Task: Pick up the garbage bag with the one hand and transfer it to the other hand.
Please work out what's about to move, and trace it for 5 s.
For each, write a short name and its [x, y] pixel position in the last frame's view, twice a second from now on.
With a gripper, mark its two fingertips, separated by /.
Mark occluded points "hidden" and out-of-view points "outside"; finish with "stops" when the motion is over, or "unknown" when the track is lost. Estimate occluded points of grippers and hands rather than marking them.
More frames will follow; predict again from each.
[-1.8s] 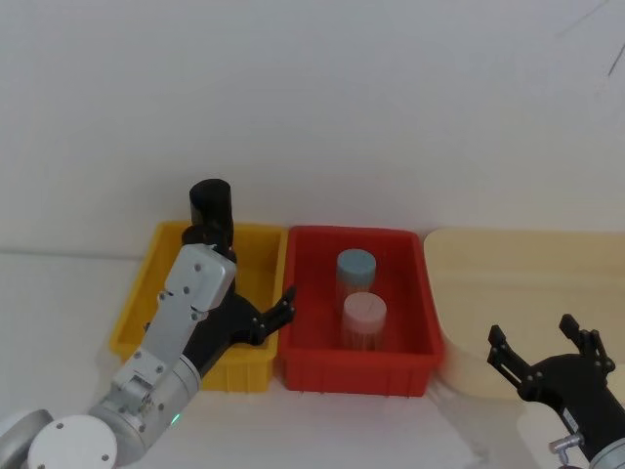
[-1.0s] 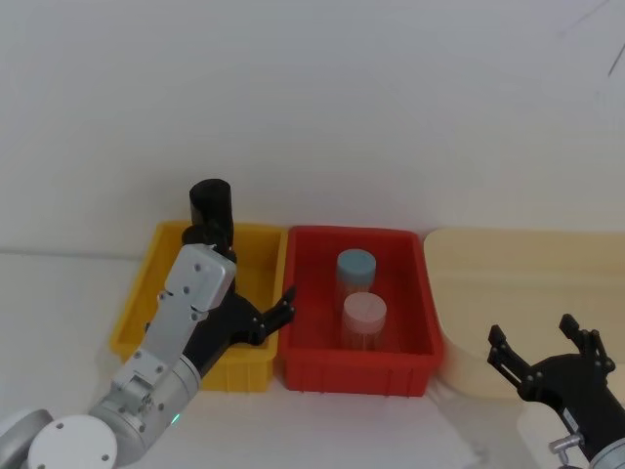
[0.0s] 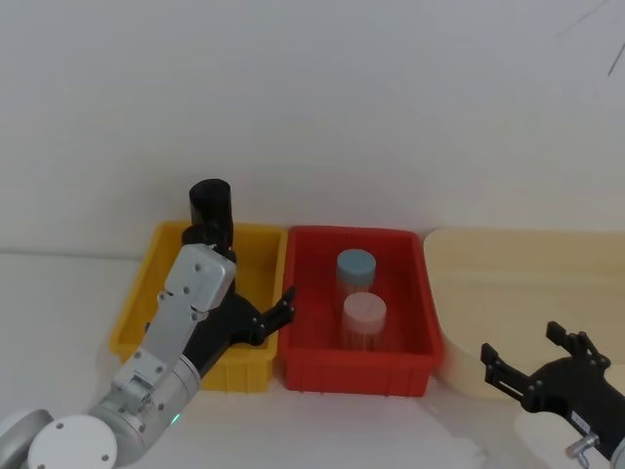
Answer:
pink-lidded toothpick jar: [363, 323] [363, 323] [363, 323] [363, 323] [363, 323] [363, 323] [363, 323] [372, 311] [430, 252] [491, 218] [534, 248]
robot's right gripper: [484, 349]/[547, 326] [450, 336]/[507, 304] [410, 327]/[463, 292] [377, 324]/[427, 288] [345, 328]/[392, 291] [333, 325]/[379, 289] [335, 316]/[370, 289] [345, 302]/[376, 279] [398, 232]/[433, 209] [482, 185]/[522, 165] [509, 224]/[549, 206]

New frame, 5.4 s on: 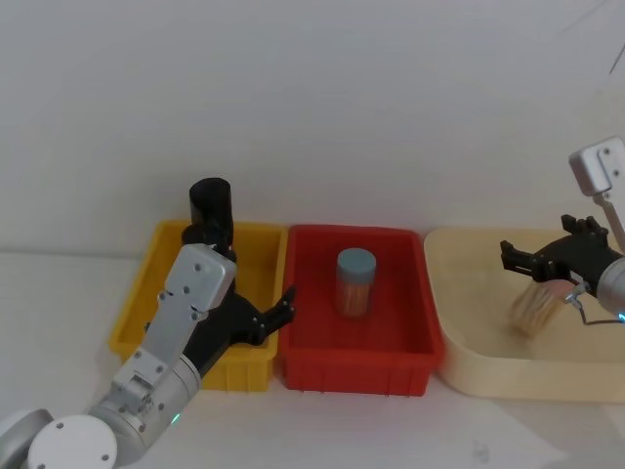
black garbage bag roll: [206, 284] [206, 284] [206, 284] [206, 284] [206, 284] [206, 284] [208, 284] [220, 283] [239, 284] [248, 284] [246, 255]
robot's left gripper: [237, 249]/[295, 286] [238, 249]/[296, 286] [250, 273]/[306, 312] [225, 284]/[283, 319] [176, 266]/[239, 293] [156, 249]/[219, 272] [171, 239]/[230, 261] [213, 254]/[265, 275] [240, 265]/[275, 280] [248, 269]/[276, 281] [247, 239]/[271, 250]

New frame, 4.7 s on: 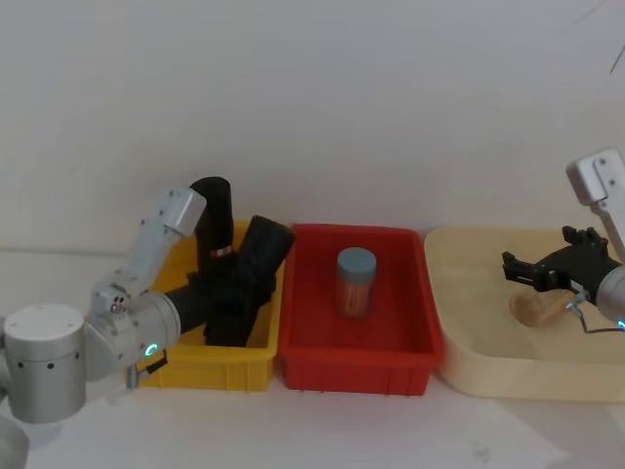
black garbage bag roll: [248, 283] [245, 235] [273, 190] [338, 188] [402, 186] [428, 186] [436, 186] [436, 189] [432, 192] stops
robot's left gripper: [248, 264]/[274, 276] [244, 212]/[268, 223] [274, 167]/[297, 178] [350, 167]/[371, 177] [413, 166]/[433, 175] [434, 165]/[454, 175] [440, 165]/[460, 175] [440, 168]/[459, 178] [436, 173]/[456, 183] stops
robot's right gripper: [505, 258]/[561, 232] [505, 258]/[561, 232] [505, 258]/[561, 232] [505, 258]/[561, 232] [506, 257]/[562, 230] [520, 234]/[579, 210] [540, 195]/[606, 175] [533, 171]/[598, 149] [521, 166]/[582, 141] [493, 178]/[549, 152] [465, 176]/[516, 154]

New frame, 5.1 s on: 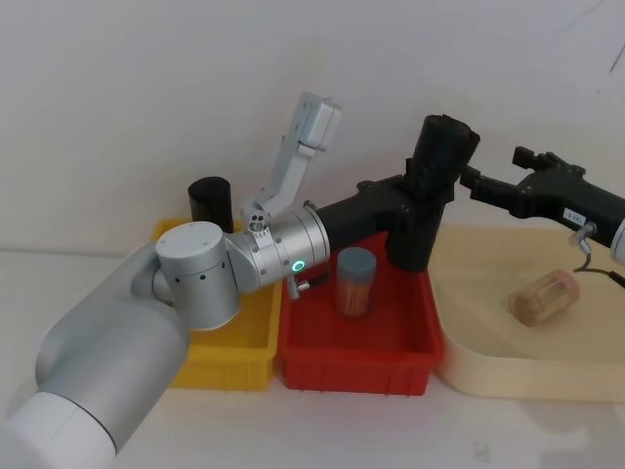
black garbage bag roll: [430, 192] [430, 192] [430, 192] [430, 192] [430, 192] [429, 192] [427, 192] [427, 191] [430, 189] [450, 189] [484, 230]
robot's left gripper: [434, 172]/[454, 183] [434, 172]/[454, 183] [434, 172]/[454, 183] [434, 172]/[454, 183] [434, 172]/[454, 183] [434, 172]/[454, 183] [434, 172]/[454, 183] [434, 171]/[454, 183] [428, 168]/[462, 186] [422, 165]/[466, 190] [422, 165]/[466, 190]
robot's right gripper: [463, 173]/[514, 153] [454, 156]/[501, 140] [436, 151]/[480, 137] [424, 150]/[467, 139] [410, 143]/[452, 134] [398, 140]/[434, 132] [401, 138]/[423, 133] [400, 137]/[422, 132] [404, 134]/[427, 129] [423, 135]/[448, 130] [470, 164]/[498, 156]

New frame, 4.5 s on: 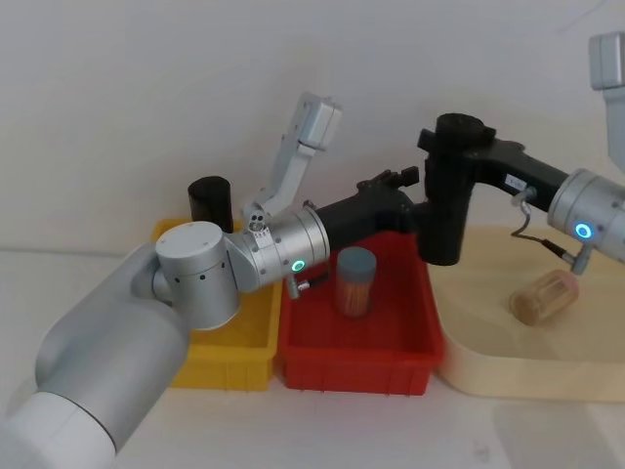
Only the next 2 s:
black garbage bag roll: [450, 189] [484, 230] [518, 271] [543, 303] [561, 327]
robot's right gripper: [423, 135]/[448, 130] [470, 164]/[498, 156] [502, 213]/[547, 196] [518, 230]/[573, 208] [523, 241]/[577, 218]

